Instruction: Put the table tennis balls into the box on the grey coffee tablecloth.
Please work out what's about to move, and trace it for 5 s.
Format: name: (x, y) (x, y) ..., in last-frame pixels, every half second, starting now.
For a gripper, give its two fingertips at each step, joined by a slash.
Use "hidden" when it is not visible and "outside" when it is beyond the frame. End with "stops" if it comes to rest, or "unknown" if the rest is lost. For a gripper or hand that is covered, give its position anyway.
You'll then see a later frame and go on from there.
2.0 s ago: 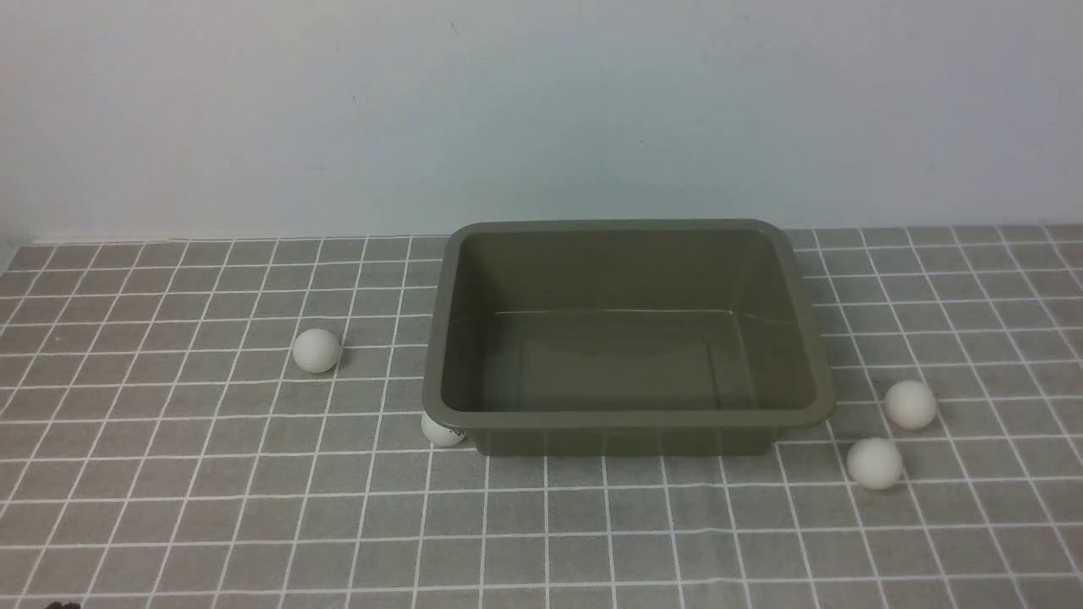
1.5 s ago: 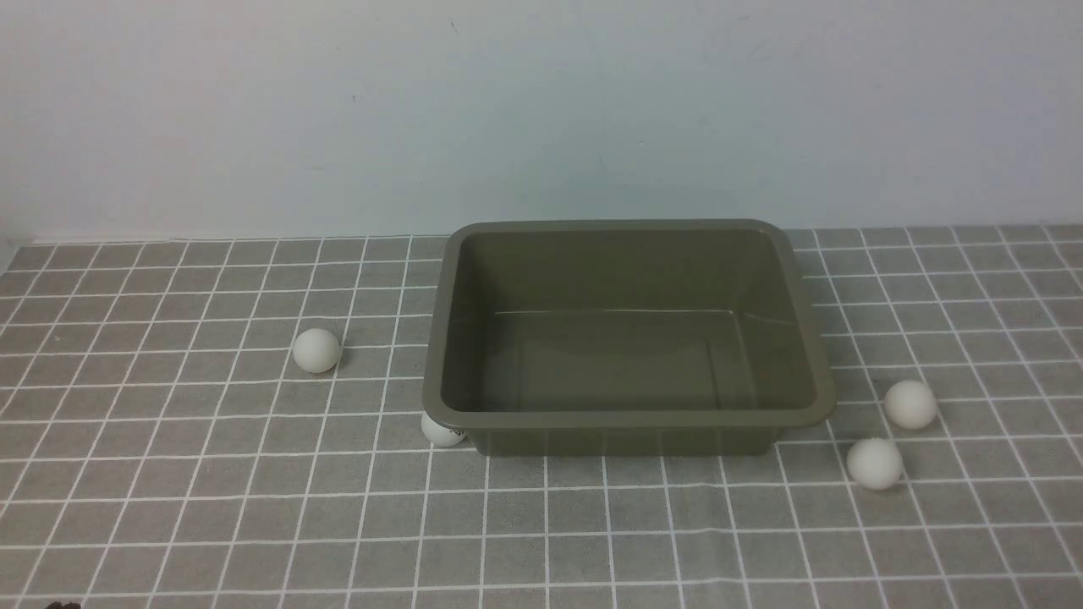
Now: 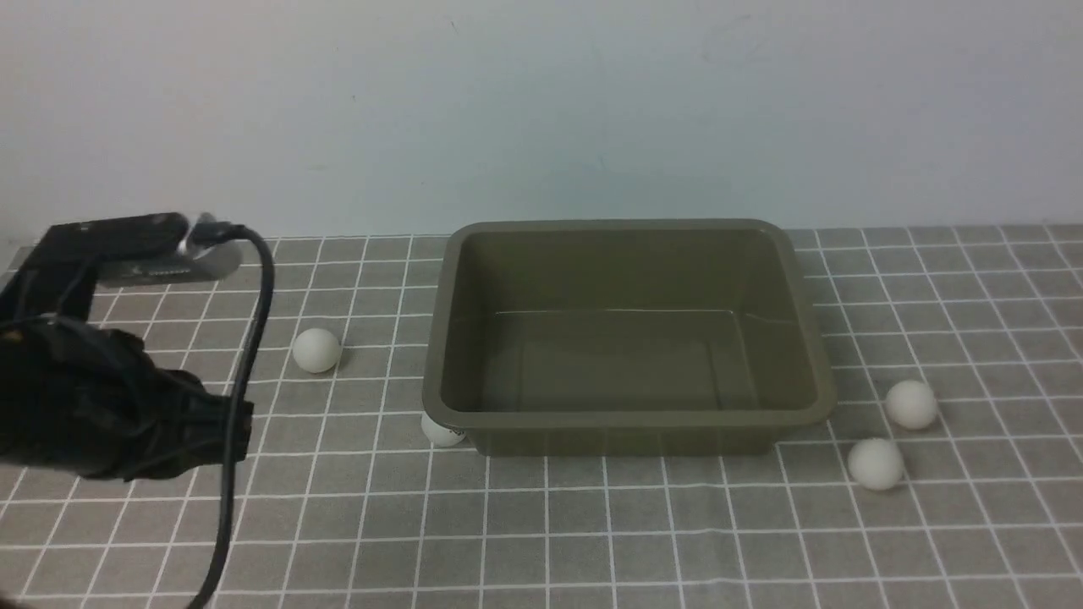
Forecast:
white table tennis ball: (316, 350) (314, 350) (313, 350) hidden hidden hidden (586, 388) (633, 389) (675, 386) (695, 386) (701, 388)
white table tennis ball: (910, 403) (910, 403) (914, 403) (909, 371) (840, 252) (770, 325) (731, 363) (739, 347) (745, 345) (755, 344) (760, 334)
white table tennis ball: (443, 423) (443, 423) (443, 423) (443, 423) (443, 423) (443, 423) (444, 423) (447, 422) (450, 420) (452, 420) (434, 384)
white table tennis ball: (875, 464) (875, 464) (875, 464) (875, 464) (875, 464) (875, 464) (878, 464) (887, 464) (918, 424) (932, 353) (918, 308)
olive green plastic box: (626, 337) (626, 337) (626, 337) (626, 337) (626, 337) (628, 337) (634, 337) (645, 337) (657, 337) (672, 336) (680, 335)
robot's left gripper: (237, 443)/(237, 443) (287, 354)/(288, 355) (272, 338)/(336, 349) (286, 351)/(322, 354) (466, 262)/(502, 269) (365, 177)/(414, 188) (342, 366)/(342, 366) (397, 390)/(433, 394) (404, 409)/(452, 421) (423, 407)/(470, 418) (423, 418)/(456, 427)
robot's right gripper: outside outside (948, 358)/(1003, 368) (903, 408)/(947, 414) (763, 278)/(806, 276) (876, 239)/(960, 221) (943, 418)/(975, 421) (856, 463)/(921, 471) (886, 446)/(933, 451) (911, 314)/(962, 322) (889, 307)/(937, 316)

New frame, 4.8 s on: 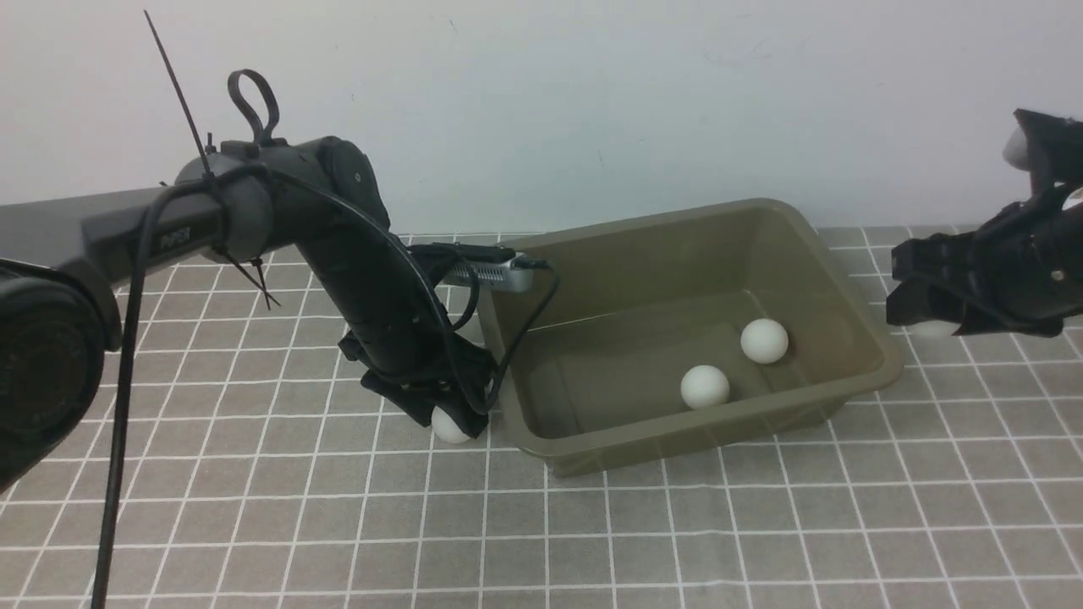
white table tennis ball: (704, 387) (694, 389) (677, 387) (668, 384) stops
white table tennis ball: (454, 420) (454, 358) (589, 374) (621, 381) stops
white table tennis ball: (932, 315) (872, 320) (746, 384) (681, 420) (635, 425) (597, 435) (605, 435) (613, 435) (626, 425) (630, 425) (621, 423)
robot's left gripper: (436, 422)/(477, 432) (438, 291)/(473, 301) (536, 283)/(599, 302) (318, 97)/(318, 97) (211, 264)/(211, 264) (184, 340)/(184, 340) (143, 322)/(143, 322) (62, 494)/(62, 494) outside stops
robot's right gripper: (900, 311)/(950, 320) (855, 283)/(900, 293) (776, 277)/(827, 278) outside outside outside outside outside outside outside outside

